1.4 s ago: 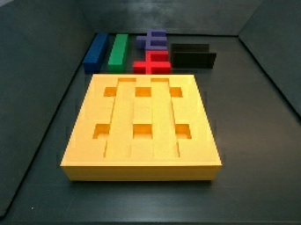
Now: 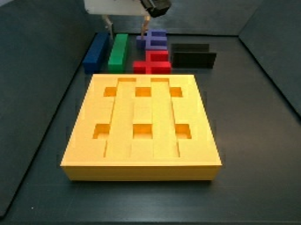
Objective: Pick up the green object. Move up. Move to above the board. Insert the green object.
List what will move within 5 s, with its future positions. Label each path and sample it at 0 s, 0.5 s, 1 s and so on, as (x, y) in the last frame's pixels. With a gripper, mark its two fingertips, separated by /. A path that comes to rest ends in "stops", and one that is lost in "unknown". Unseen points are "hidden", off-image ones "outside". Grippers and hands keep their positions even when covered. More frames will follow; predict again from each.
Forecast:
green rectangular block: (119, 53) (119, 53) (119, 53) (119, 53) (120, 53) (121, 52) (121, 52) (120, 50) (119, 34) (111, 1) hidden
robot gripper: (112, 39)/(142, 40) (109, 46)/(138, 47) (107, 53)/(136, 53) (107, 53)/(136, 54) (111, 53)/(133, 53) (115, 52)/(129, 52) (114, 50)/(129, 50) (113, 47)/(129, 48) (112, 32)/(128, 33) outside outside

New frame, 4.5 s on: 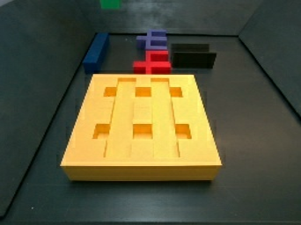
green rectangular block: (111, 1) hidden hidden hidden hidden hidden (107, 50) (113, 75) (118, 101) (119, 108) (118, 110)
robot gripper: outside outside outside outside outside outside (99, 43)/(127, 45) (103, 69)/(130, 70) (107, 94)/(133, 95) (109, 102)/(134, 102) (107, 104)/(132, 105)

